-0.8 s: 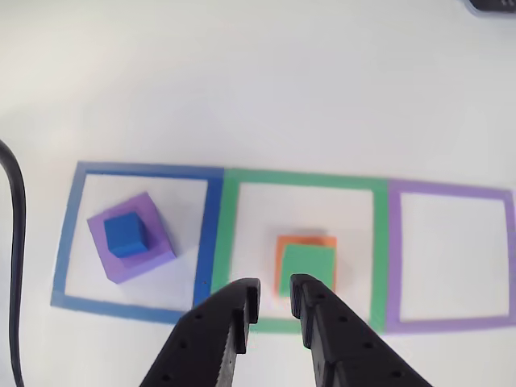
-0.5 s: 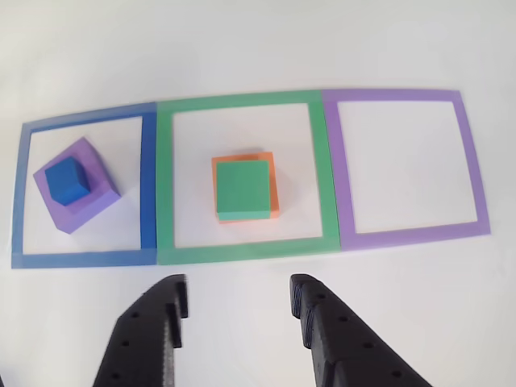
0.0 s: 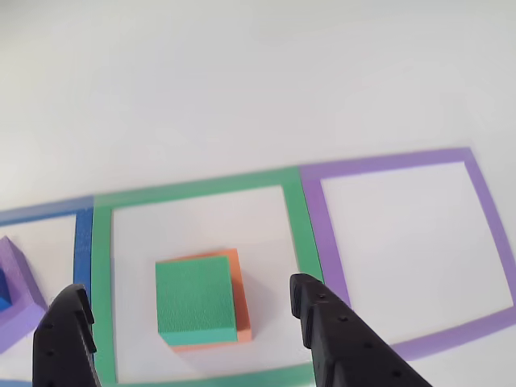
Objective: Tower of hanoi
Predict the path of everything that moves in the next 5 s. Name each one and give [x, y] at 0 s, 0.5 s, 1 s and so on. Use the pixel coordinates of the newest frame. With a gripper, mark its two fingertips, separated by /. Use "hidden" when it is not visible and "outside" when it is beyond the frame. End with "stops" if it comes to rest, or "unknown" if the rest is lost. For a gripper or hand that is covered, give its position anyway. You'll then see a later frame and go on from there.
green cube: [196, 301] [179, 331] [186, 316] [198, 323] [212, 331] [227, 331] [238, 331] stops
black two-finger gripper: [78, 287]/[296, 277] [69, 288]/[296, 277] [69, 288]/[296, 277] [73, 287]/[296, 277] [100, 285]/[296, 277] [140, 281]/[296, 277] [173, 277]/[297, 277] stops

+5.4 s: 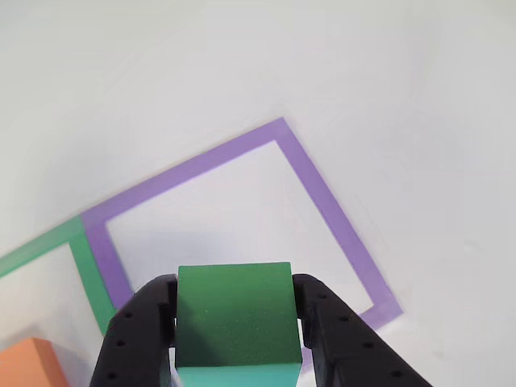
green cube: [238, 331] [238, 331] [238, 331] [236, 331] [285, 321] [346, 296] [418, 227] [466, 233] [514, 313] hidden hidden
black two-finger gripper: [173, 277]/[297, 277] [173, 277]/[297, 277] [173, 277]/[297, 277] [144, 278]/[296, 277] [164, 278]/[296, 277] [207, 278]/[296, 277] [237, 280]/[296, 277] [223, 278]/[296, 277] [145, 278]/[296, 277] [118, 281]/[296, 277] [110, 281]/[296, 277]

